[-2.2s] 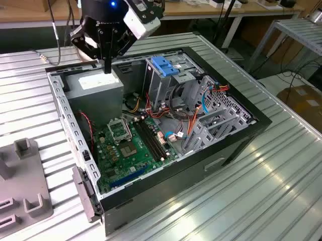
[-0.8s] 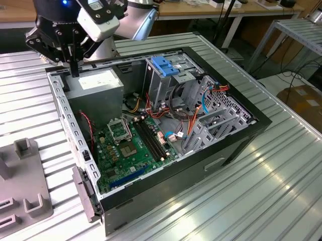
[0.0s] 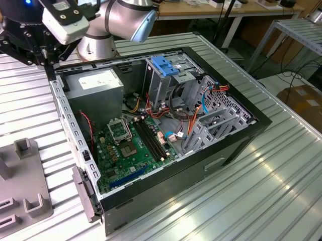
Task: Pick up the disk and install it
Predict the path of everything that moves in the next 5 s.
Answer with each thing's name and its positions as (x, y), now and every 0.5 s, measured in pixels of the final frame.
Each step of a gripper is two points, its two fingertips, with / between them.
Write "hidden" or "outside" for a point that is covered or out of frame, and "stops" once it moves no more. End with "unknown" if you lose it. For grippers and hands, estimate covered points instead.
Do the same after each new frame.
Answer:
gripper: (53, 80)/(53, 80) (37, 82)/(37, 82) (22, 85)/(22, 85) (3, 88)/(3, 88) outside outside outside outside outside stops

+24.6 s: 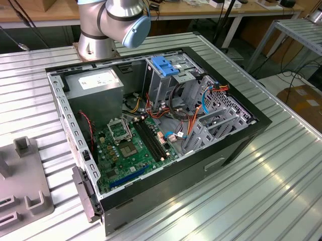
hard disk in blue caddy: hidden hidden hidden hidden hidden hidden hidden hidden hidden (2, 79) (4, 72)

